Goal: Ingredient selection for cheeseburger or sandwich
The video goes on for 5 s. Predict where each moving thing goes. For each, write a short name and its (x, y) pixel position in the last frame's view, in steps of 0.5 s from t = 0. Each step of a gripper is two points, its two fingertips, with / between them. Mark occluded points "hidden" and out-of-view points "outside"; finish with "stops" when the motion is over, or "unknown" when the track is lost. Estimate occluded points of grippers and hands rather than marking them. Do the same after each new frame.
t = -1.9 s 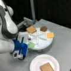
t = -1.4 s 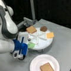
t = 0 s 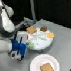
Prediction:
green lettuce leaf: (31, 45) (30, 49) (31, 54) (35, 58) (43, 62) (47, 66) (49, 67) (49, 68) (48, 69) (48, 69) (49, 68)
robot gripper: (28, 44)/(28, 45) (28, 48)/(27, 49) (28, 53)/(28, 54) (33, 57)/(32, 58) (40, 61)/(39, 62) (45, 65)/(44, 66) (47, 66)/(46, 67) (47, 67)/(47, 68) (46, 68)/(45, 70) (46, 69)/(45, 70) (46, 67)/(45, 70)

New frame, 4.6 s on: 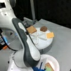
green lettuce leaf: (48, 69) (49, 68) (50, 68) stops
robot gripper: (46, 69)/(45, 70) (46, 67)/(45, 70) (46, 66)/(44, 70) (43, 64)/(40, 70) (40, 62)/(36, 70) (38, 56)/(33, 65) (37, 48)/(31, 56) (35, 38)/(28, 45) (36, 33)/(29, 39) (38, 30)/(32, 37) (38, 31)/(33, 37)

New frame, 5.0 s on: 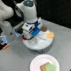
red tomato slice: (25, 37) (25, 37) (25, 37) (25, 37) (25, 37) (25, 37) (25, 40) (27, 43) (28, 44) stops
bread slice: hidden hidden hidden hidden hidden hidden (27, 32) (26, 34) (25, 35) stops
brown burger patty: (44, 29) (44, 29) (44, 29) (44, 29) (44, 29) (44, 29) (41, 28) hidden hidden hidden hidden
yellow cheese slice: (50, 35) (50, 35) (50, 35) (50, 35) (50, 35) (50, 35) (49, 33) (46, 31) (45, 30) stops
robot gripper: (38, 31)/(33, 37) (39, 31)/(33, 37) (39, 31)/(34, 38) (39, 32)/(35, 38) (39, 32)/(35, 39) (39, 33)/(35, 38) (37, 34)/(36, 38) (36, 34)/(37, 38) (36, 35)/(37, 38) (36, 34)/(38, 38) (35, 33)/(38, 39)

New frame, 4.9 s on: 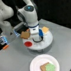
red tomato slice: (28, 44) (28, 44) (27, 42) (26, 42) stops
bread slice: (25, 35) (26, 35) (26, 33) (27, 33) (27, 33) hidden hidden hidden hidden (28, 32) (28, 32)
yellow cheese slice: (45, 30) (46, 30) (47, 31) (48, 31) stops
robot gripper: (35, 33)/(38, 39) (35, 32)/(37, 40) (36, 32)/(35, 40) (36, 32)/(33, 40) (36, 31)/(32, 39) (34, 29)/(29, 37) (33, 31)/(28, 39) (32, 34)/(24, 41) (30, 35)/(23, 43) (28, 37)/(21, 44) (27, 37)/(20, 45)

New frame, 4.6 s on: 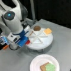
robot gripper: (28, 37)/(20, 44) (27, 37)/(20, 45) (26, 37)/(20, 45) (25, 37)/(21, 46) (25, 38)/(21, 47) stops

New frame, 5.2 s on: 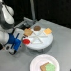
red tomato slice: (26, 42) (26, 42) (26, 42) (26, 42) (26, 42) (26, 42) (26, 42) (26, 42) (26, 42) (27, 41) (27, 40)
robot gripper: (25, 38)/(21, 47) (26, 37)/(21, 46) (25, 38)/(21, 47) (25, 38)/(21, 47) (26, 37)/(21, 45) (27, 35)/(23, 44) (28, 35)/(23, 43) (28, 35)/(23, 43) (29, 35)/(24, 43) (29, 36)/(25, 43) (28, 38)/(27, 41)

